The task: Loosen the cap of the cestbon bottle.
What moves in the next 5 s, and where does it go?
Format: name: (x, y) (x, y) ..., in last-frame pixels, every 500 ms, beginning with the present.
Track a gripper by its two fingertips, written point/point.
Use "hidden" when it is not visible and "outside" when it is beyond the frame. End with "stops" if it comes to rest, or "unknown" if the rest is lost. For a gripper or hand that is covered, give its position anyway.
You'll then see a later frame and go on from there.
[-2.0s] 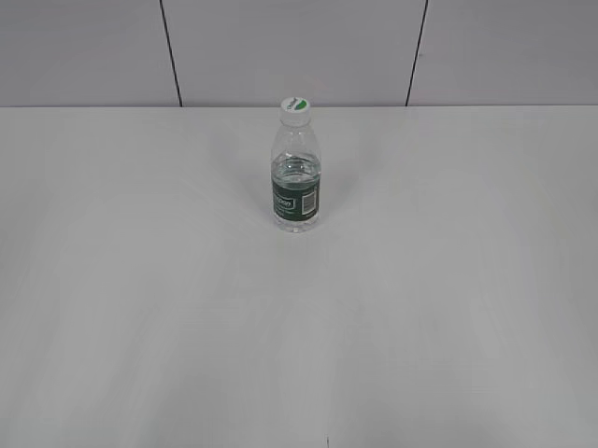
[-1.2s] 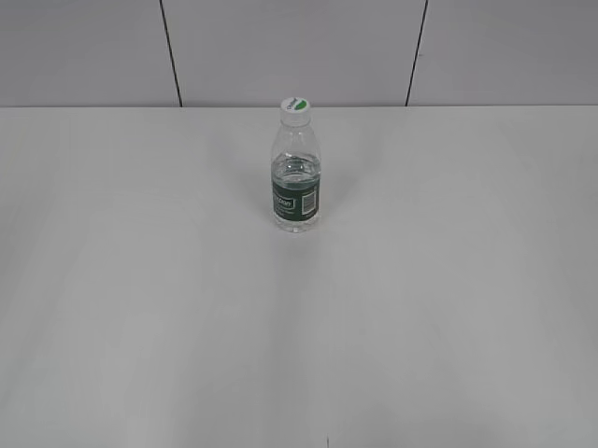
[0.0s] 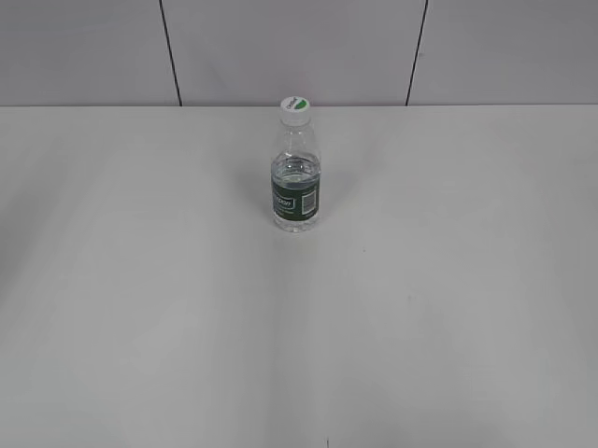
robot's left gripper: outside outside (10, 16)/(61, 24) (85, 66)/(126, 76) (174, 118)/(197, 144) (216, 167)/(230, 199) (242, 165)/(259, 191) (260, 176)/(281, 202) (269, 178)/(290, 202) (293, 178)/(315, 202) (296, 170)/(319, 193)

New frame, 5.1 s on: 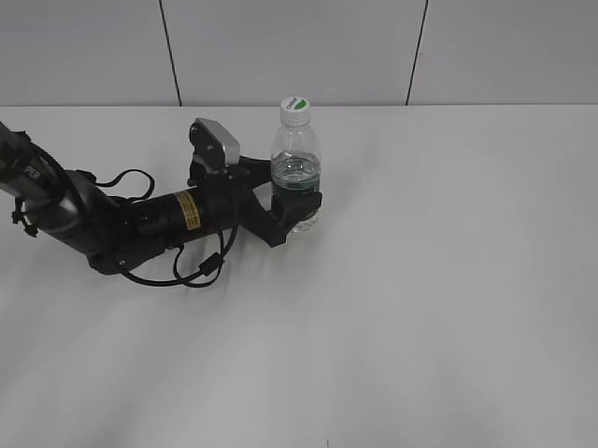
clear water bottle with green label and white cap: (296, 171) (296, 167) (295, 166) (295, 165) (295, 169) (291, 184) (283, 205) (283, 226) (285, 237) stops
robot's left gripper: (296, 172)/(319, 194) (298, 169)/(322, 191) (303, 165)/(326, 186) (307, 170)/(324, 186) (310, 171)/(326, 187) (307, 185)/(318, 207) (304, 207)/(311, 233) (304, 242)/(310, 273) stops

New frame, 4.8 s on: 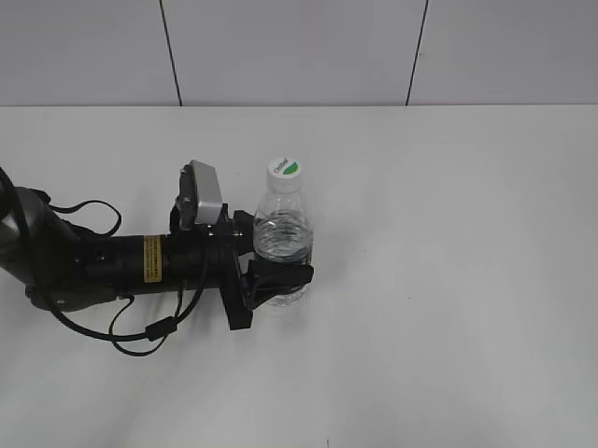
robot's right gripper: outside outside outside outside outside outside (563, 83)/outside (528, 108)/(577, 103) (502, 113)/(549, 108) (384, 124)/(426, 104) (332, 147)/(379, 127)

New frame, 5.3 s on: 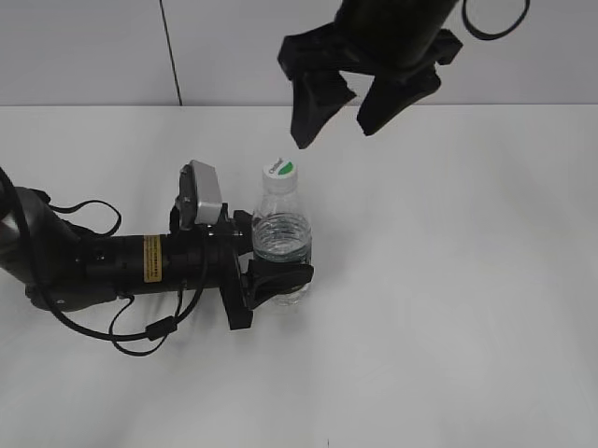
robot's right gripper: (304, 141)/(358, 127) (258, 148)/(318, 140) (256, 166)/(314, 159) (255, 176)/(309, 168) (258, 176)/(305, 168) (257, 176)/(303, 169) (257, 180)/(303, 173) (248, 188)/(294, 177) (253, 178)/(299, 166) (256, 178)/(297, 167) (263, 177)/(290, 168)

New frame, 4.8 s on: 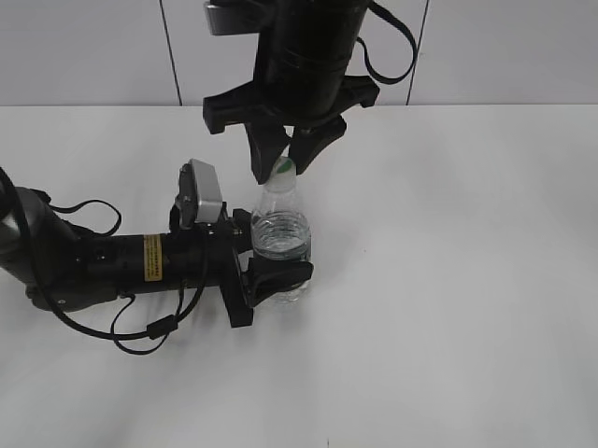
robot's left gripper: (300, 239)/(311, 266) (300, 239)/(311, 266) (301, 239)/(311, 266) (301, 239)/(311, 266) (301, 239)/(311, 266) (303, 243)/(312, 271) (304, 245)/(312, 274) (304, 246)/(312, 274) (304, 246)/(312, 274) (306, 250)/(313, 280) (306, 251)/(313, 280)
robot's right gripper: (263, 176)/(291, 168) (263, 178)/(289, 167) (262, 182)/(281, 166) (262, 185)/(274, 165) (266, 186)/(270, 163) (275, 186)/(271, 163) (281, 187)/(272, 164) (287, 186)/(273, 163) (288, 185)/(273, 163) (280, 190)/(263, 144) (260, 144)/(279, 101)

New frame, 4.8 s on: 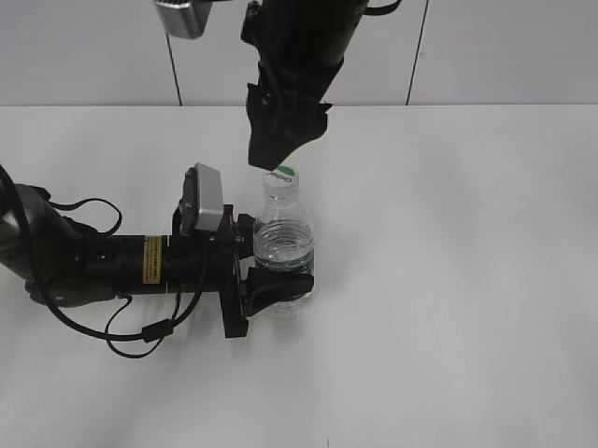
robot's right gripper: (265, 159)/(266, 111) (248, 130)/(297, 107) (242, 140)/(299, 128) (249, 177)/(300, 164) (251, 181)/(300, 166) (255, 192)/(297, 178) (265, 190)/(291, 178) (269, 195)/(284, 175) (272, 197)/(279, 174) (277, 198)/(275, 174) (277, 198)/(274, 173)

